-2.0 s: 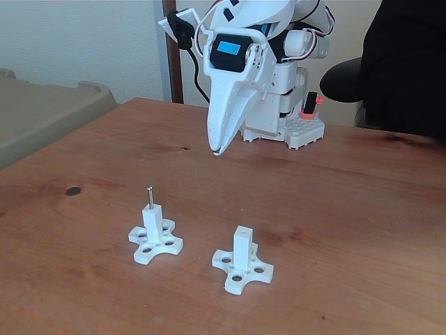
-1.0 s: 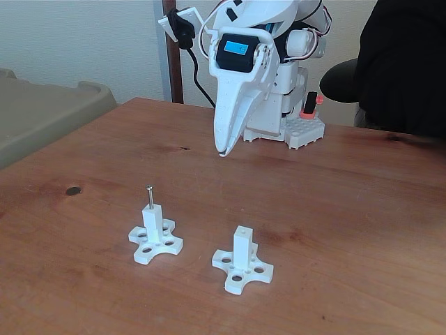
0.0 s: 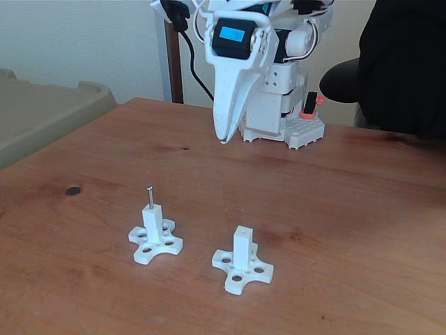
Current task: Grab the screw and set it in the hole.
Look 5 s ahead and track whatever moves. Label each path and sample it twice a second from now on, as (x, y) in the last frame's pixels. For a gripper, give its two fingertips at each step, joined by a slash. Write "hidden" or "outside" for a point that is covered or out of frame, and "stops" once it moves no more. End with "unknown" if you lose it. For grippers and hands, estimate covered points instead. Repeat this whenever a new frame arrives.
gripper: (223, 138)/(223, 138) (214, 114)/(214, 114) (202, 111)/(199, 111) (173, 134)/(165, 136) (163, 158)/(153, 161) (152, 167)/(146, 169) (154, 174)/(142, 179) (156, 171)/(143, 177) (159, 177)/(146, 184) (155, 184)/(142, 191) (156, 188)/(143, 195)

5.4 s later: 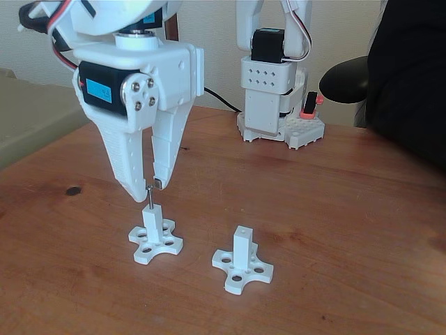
silver screw: (151, 198) (151, 198) (151, 198) (151, 198) (151, 198) (147, 196) (156, 192) (202, 192) (221, 198) (240, 204) (246, 206)
gripper: (157, 190)/(145, 198) (155, 196)/(142, 203) (155, 197)/(146, 203) (153, 197)/(150, 199) (149, 200)/(147, 201) (146, 200)/(144, 201) (154, 190)/(153, 191) (203, 189)/(202, 190) (245, 197)/(244, 198) (251, 202)/(250, 203) (242, 203)/(241, 204)

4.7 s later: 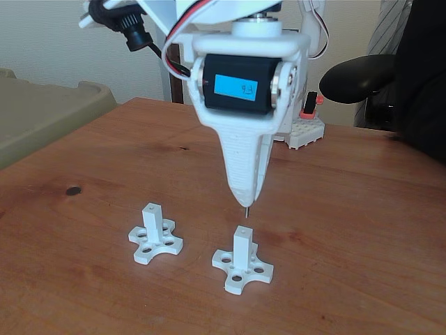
silver screw: (247, 206) (244, 206) (245, 210) (246, 216) (246, 219) stops
gripper: (248, 203)/(247, 205) (242, 203)/(241, 204) (247, 206)/(247, 208) (247, 212)/(247, 213) (247, 218)/(246, 219) (247, 220)/(246, 222) (247, 221)/(247, 222) (242, 221)/(241, 222) (242, 221)/(241, 222) (244, 221)/(244, 222) (246, 217)/(245, 219)

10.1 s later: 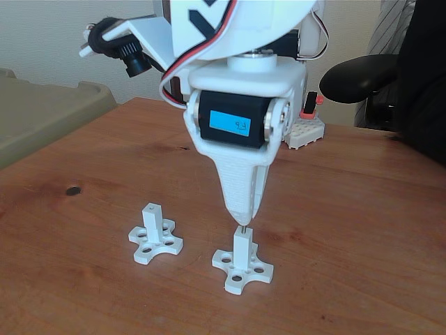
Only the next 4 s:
gripper: (248, 221)/(247, 222) (248, 221)/(247, 222) (248, 222)/(247, 224) (248, 227)/(241, 241) (235, 216)/(218, 247) (218, 186)/(211, 195) (232, 168)/(232, 168) (241, 167)/(241, 167) (238, 150)/(238, 150)

